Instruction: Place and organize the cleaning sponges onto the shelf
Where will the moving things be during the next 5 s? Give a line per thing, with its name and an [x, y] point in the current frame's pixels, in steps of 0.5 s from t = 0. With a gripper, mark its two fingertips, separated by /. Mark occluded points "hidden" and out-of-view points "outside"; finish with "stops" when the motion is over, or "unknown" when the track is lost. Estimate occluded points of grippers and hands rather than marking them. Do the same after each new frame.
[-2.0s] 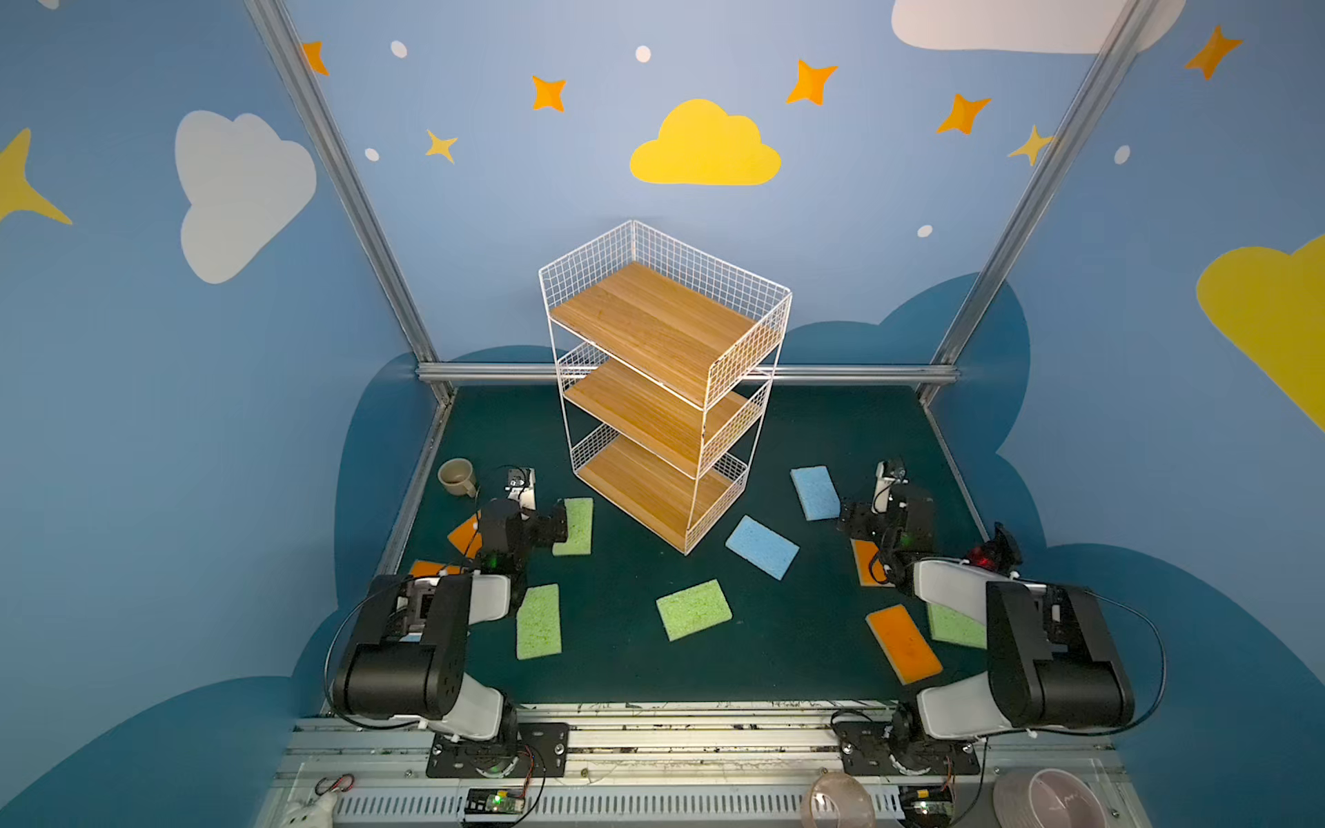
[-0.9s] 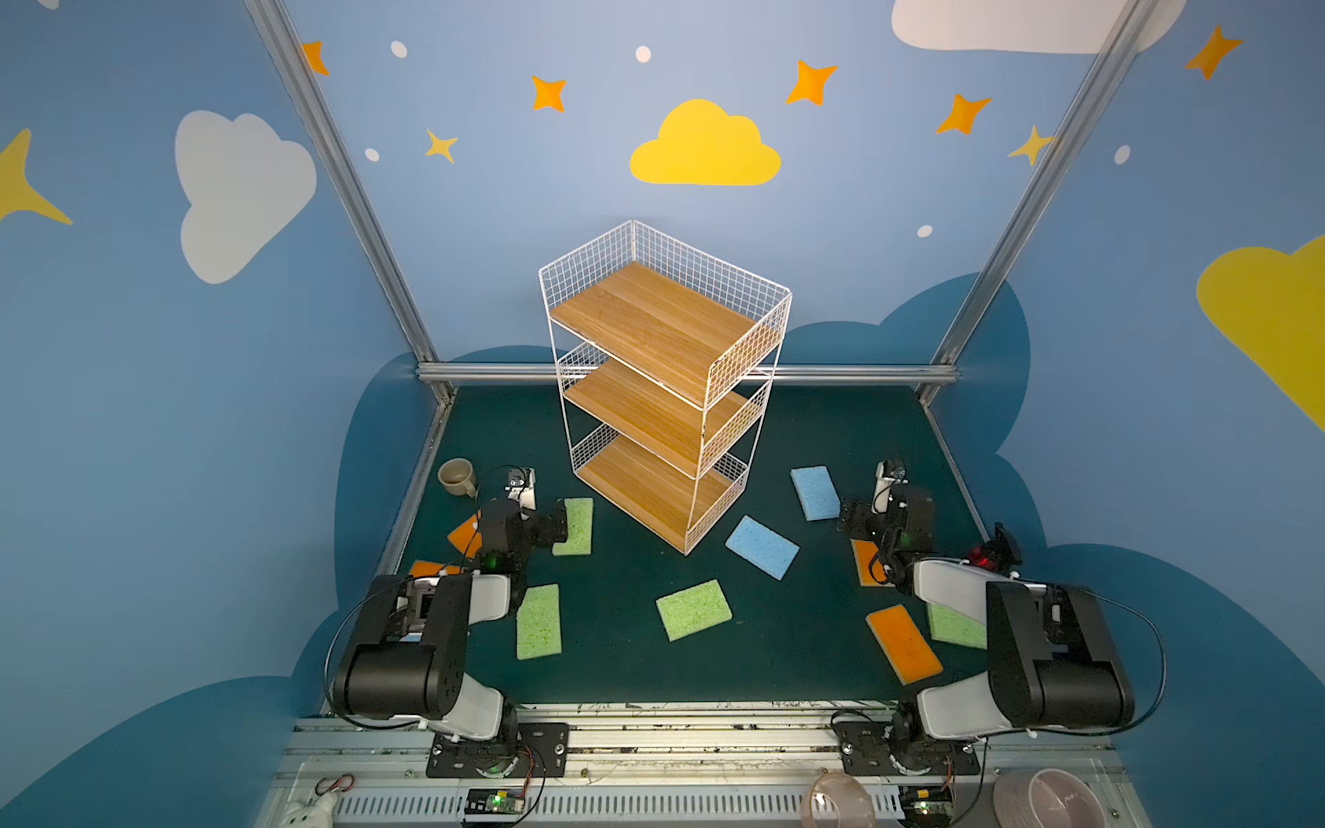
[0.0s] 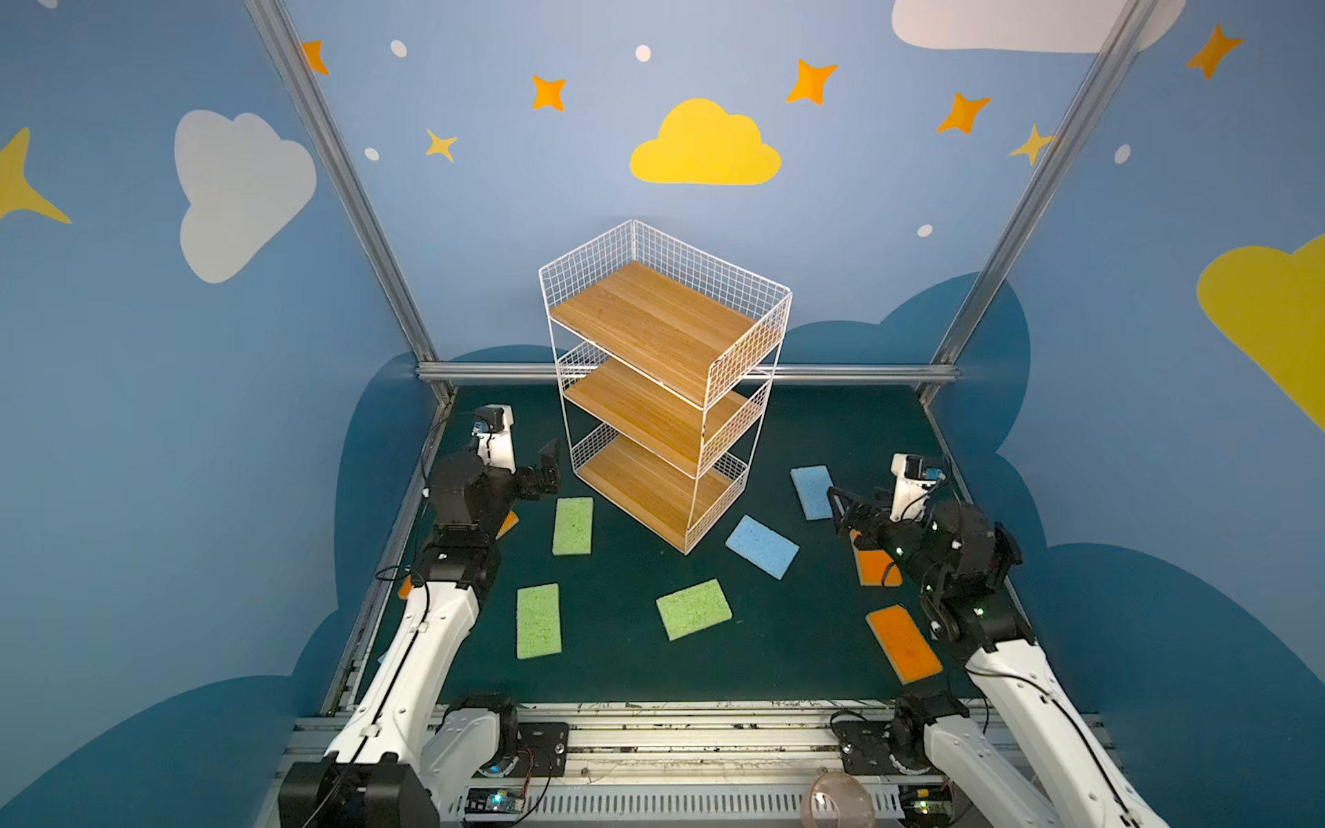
white wire shelf with wooden tiers: [662, 387] [662, 387] [663, 387] [673, 382] [695, 374] [712, 373] [716, 368] [719, 357] [723, 357] [719, 351] [717, 348]
left gripper: [559, 447]/[557, 484] [576, 389]/[569, 424] [562, 343]/[558, 377] [581, 336]/[576, 362] [615, 355]/[609, 373] [640, 370]/[634, 386] [646, 366]/[640, 382] [648, 351]/[641, 369] [651, 359]/[645, 375] [648, 356]/[642, 375] [640, 366]/[635, 393]
right gripper: [830, 489]/[836, 528] [739, 526]/[760, 567] [684, 448]/[708, 495] [712, 403]/[724, 442] [760, 381]/[766, 409] [783, 375]/[789, 401] [784, 374]/[790, 396] [786, 366]/[792, 388] [793, 366]/[798, 391] [786, 366]/[792, 391] [787, 379]/[792, 408]

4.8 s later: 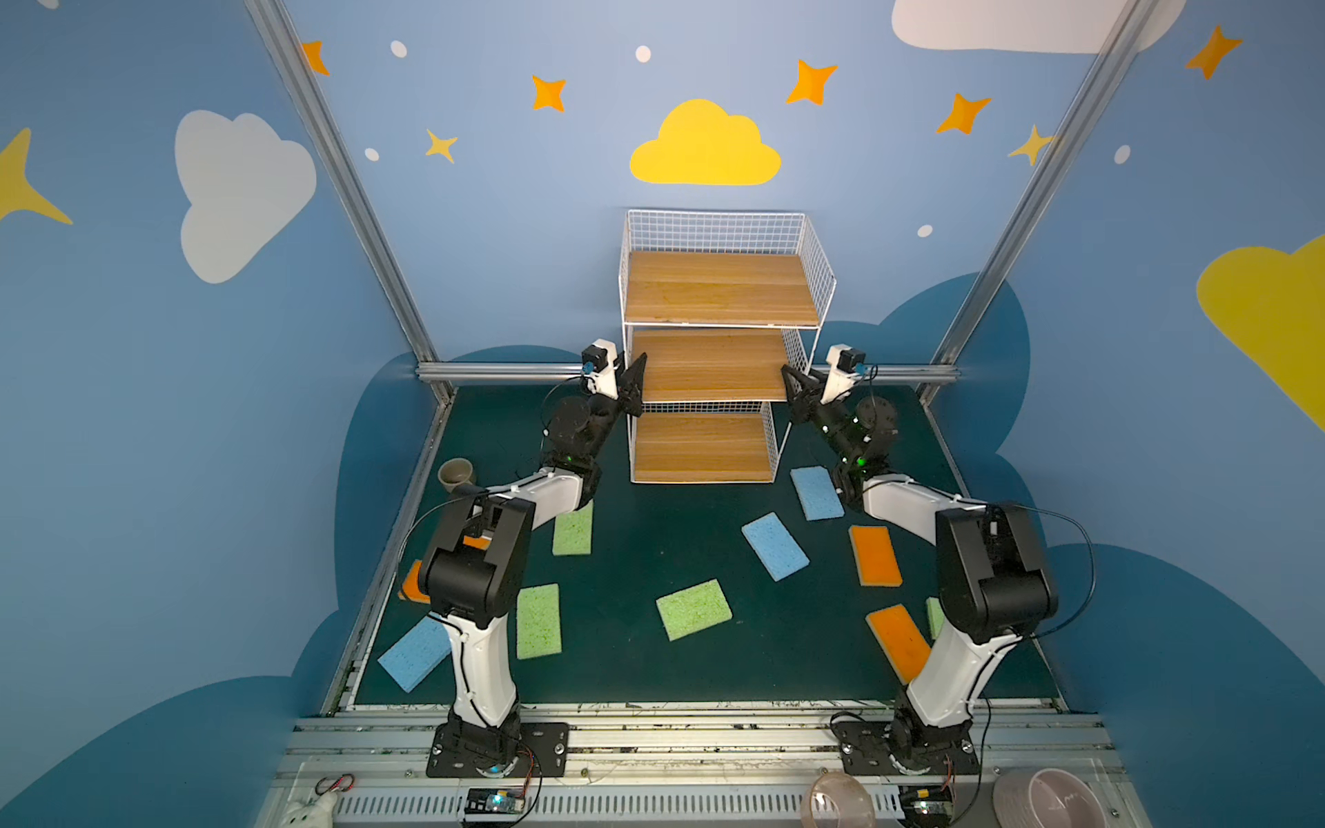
orange sponge: [484, 530] [484, 530] [484, 530] hidden [484, 530] [485, 530] [489, 531] [514, 526] [608, 530] [682, 545] [709, 557]
left gripper: [646, 354]/[640, 375] [633, 380]/[629, 413] [592, 423]/[596, 462] [532, 476]/[542, 505] [520, 491]/[519, 511] [520, 490]/[512, 507] [520, 495]/[510, 511] [542, 492]/[533, 508] [636, 508]/[627, 522] [712, 528]/[701, 554] [725, 539]/[712, 580]
right gripper: [783, 366]/[789, 391] [792, 394]/[795, 426] [797, 441]/[803, 477] [790, 495]/[801, 527] [777, 504]/[788, 534] [774, 503]/[787, 534] [774, 503]/[787, 534] [774, 503]/[787, 534] [795, 502]/[807, 532] [796, 518]/[811, 544] [769, 535]/[791, 560]

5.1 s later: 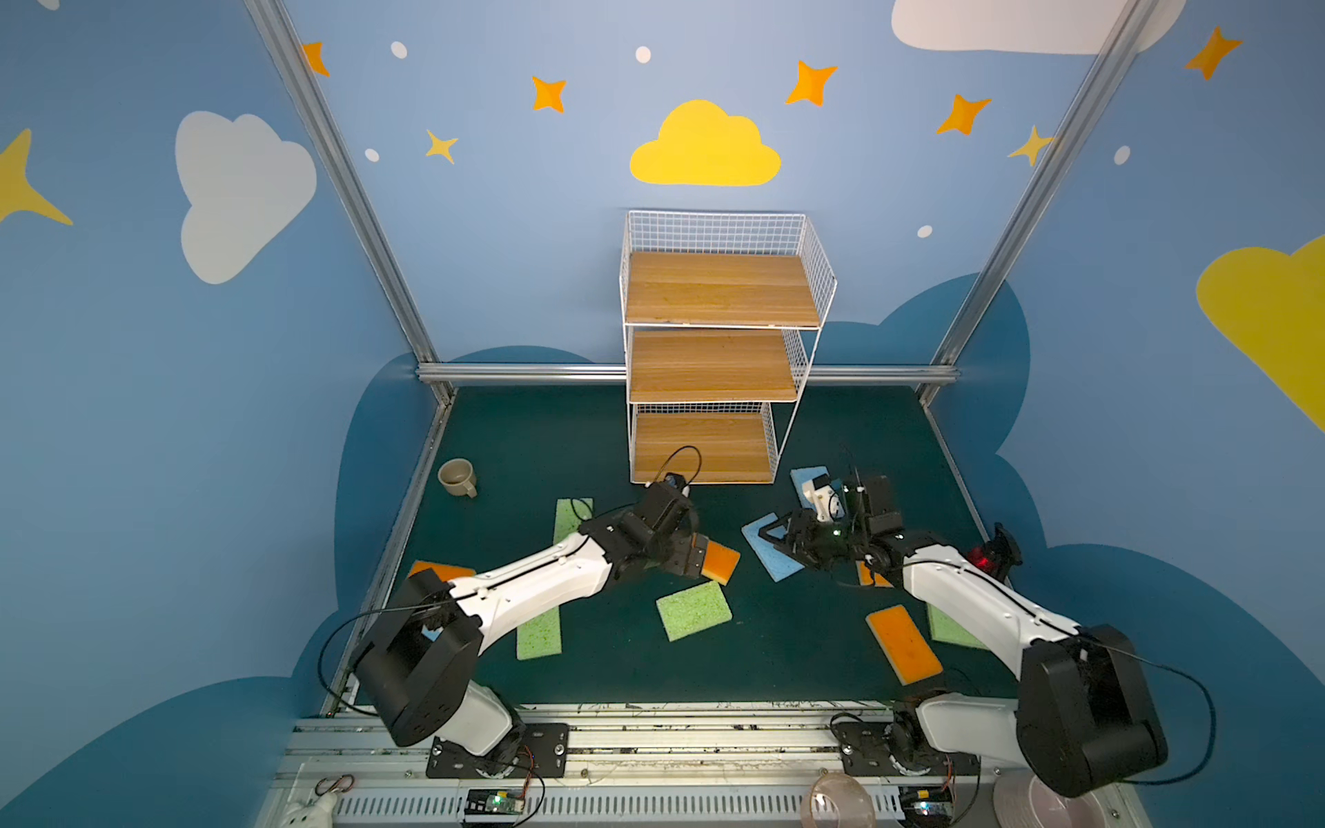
orange sponge: [708, 557] [705, 556] [703, 556] [700, 555] [691, 534] [684, 499] [674, 465] [665, 450] [655, 450] stops
left gripper: [706, 538]/[698, 578] [667, 530]/[665, 567] [643, 525]/[646, 561] [640, 523]/[645, 559] [630, 520]/[637, 557] [604, 520]/[614, 555] [597, 521]/[608, 556] [593, 521]/[607, 557] [592, 520]/[606, 557] [591, 520]/[605, 555] [575, 513]/[588, 548]
right gripper: [760, 530]/[783, 557] [749, 544]/[767, 567] [737, 554]/[750, 572] [729, 554]/[734, 562] [717, 537]/[721, 545] [703, 511]/[707, 519] [690, 479]/[693, 487] [678, 465]/[680, 473] [666, 465]/[669, 475] [655, 470]/[661, 487] [666, 466]/[675, 490]

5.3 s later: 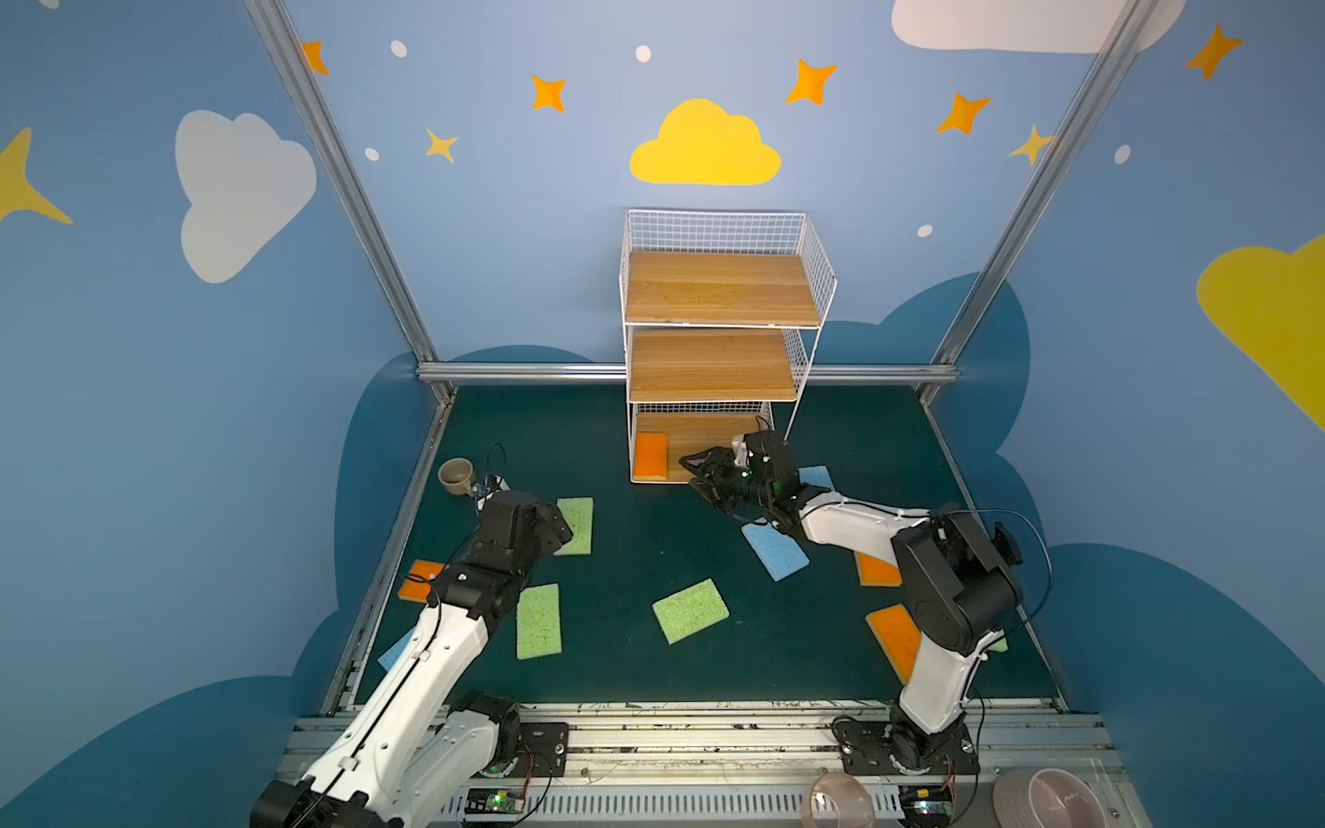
orange sponge: [437, 584] [437, 584] [438, 584] [439, 584] [446, 578] [458, 570] [470, 561] [470, 561] [470, 561] [470, 561] [481, 554]
left gripper: [559, 507]/[571, 540] [499, 509]/[507, 536] [483, 521]/[480, 547] [479, 530]/[462, 558] [487, 524]/[469, 553] [501, 503]/[492, 532] [516, 482]/[516, 511] [504, 509]/[484, 540] [502, 513]/[473, 542] [492, 521]/[467, 546] [505, 513]/[483, 537]
right gripper: [681, 460]/[692, 486] [708, 505]/[723, 530] [733, 497]/[743, 520] [746, 497]/[754, 522] [751, 496]/[759, 521] stops

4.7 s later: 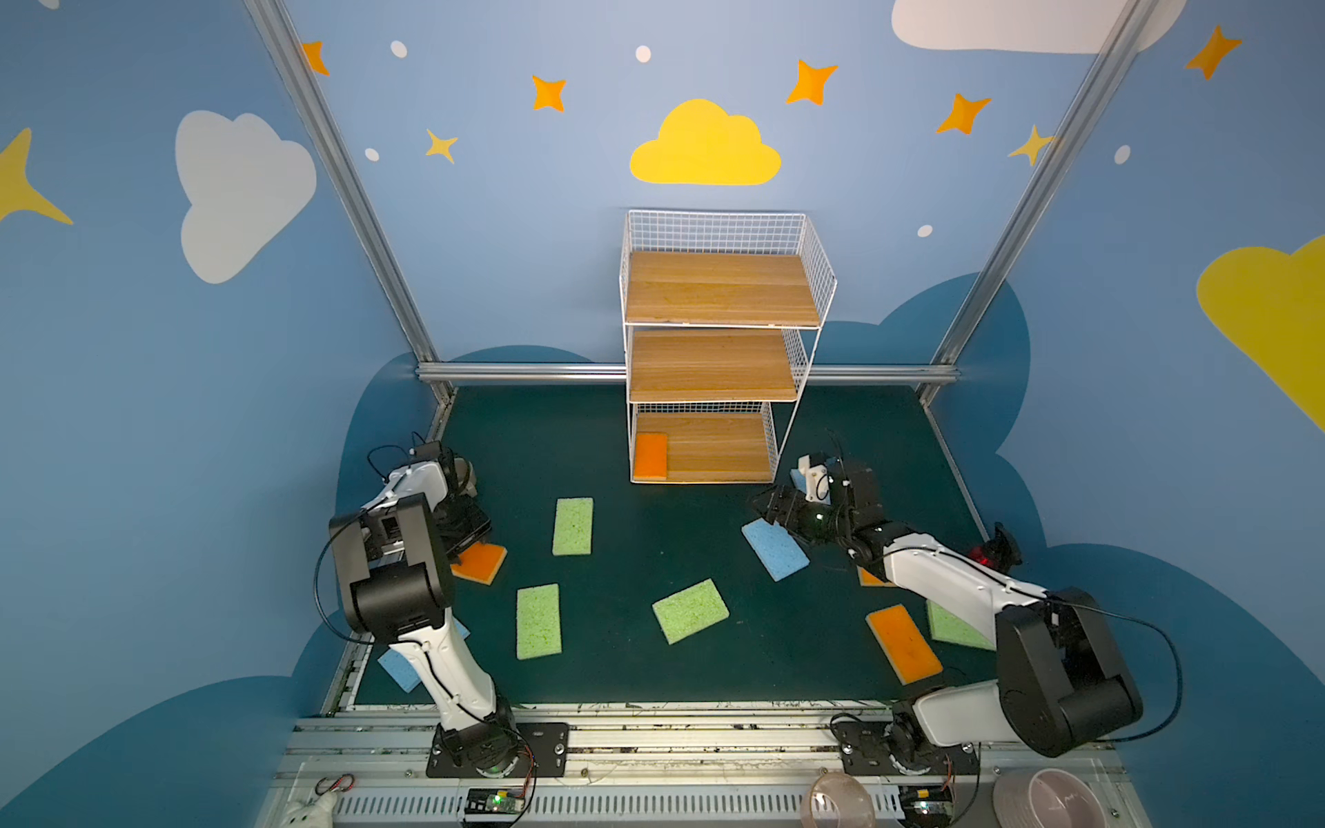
orange sponge: [470, 561] [489, 550] [495, 546] [495, 546] [495, 546] [511, 535] [604, 508] [680, 493] [697, 490] stops
left gripper: [487, 526]/[466, 549] [518, 504]/[494, 530] [538, 493]/[505, 524] [526, 509]/[497, 540] [526, 507]/[497, 534] [527, 506]/[507, 526] [619, 488]/[608, 504] [696, 476]/[688, 491] [713, 473]/[705, 487] [713, 472]/[705, 486] [707, 464]/[706, 490]
right gripper: [758, 495]/[764, 522] [762, 493]/[770, 520] [766, 493]/[774, 520] [764, 493]/[772, 520] [762, 493]/[770, 520] [765, 493]/[773, 520] [763, 508]/[780, 532] [731, 521]/[752, 544] [715, 515]/[733, 535] [710, 507]/[719, 520] [710, 509]/[715, 517]

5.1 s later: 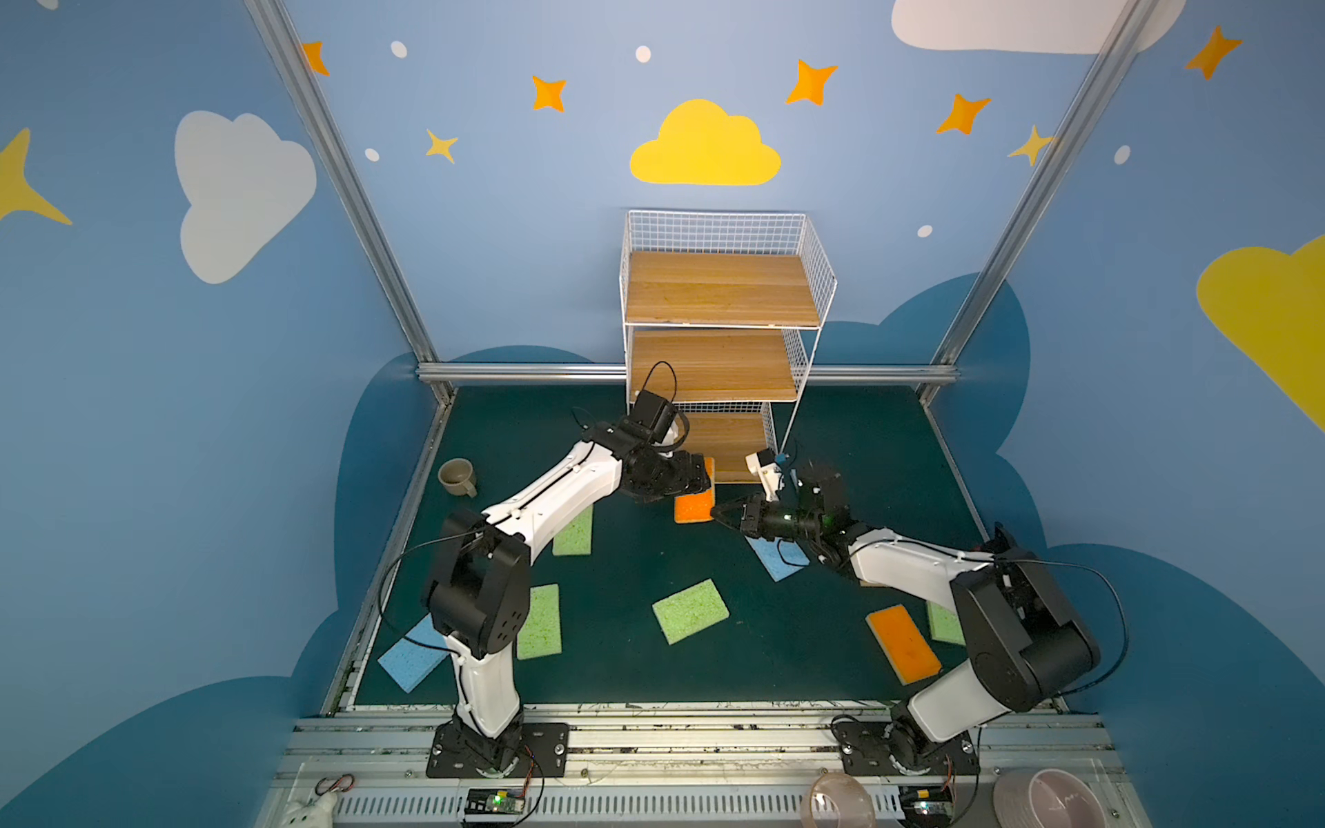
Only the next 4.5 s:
orange sponge: [694, 491] [687, 470] [685, 455] [689, 449] [683, 455] [681, 455] [683, 455] stops
left gripper: [706, 462]/[706, 491] [656, 495]/[654, 534] [631, 532]/[633, 575] [631, 532]/[633, 575] [631, 530]/[633, 571] [631, 530]/[633, 571] [632, 530]/[634, 572] [633, 530]/[635, 573] [636, 532]/[636, 575] [668, 545]/[665, 589]
right gripper: [710, 509]/[714, 517] [704, 489]/[708, 497] [698, 470]/[702, 476] [702, 462]/[706, 468] [698, 466]/[702, 472] [696, 466]/[700, 472] [695, 464]/[703, 474] [694, 462]/[707, 475] [694, 462]/[710, 478] [720, 472]/[737, 486]

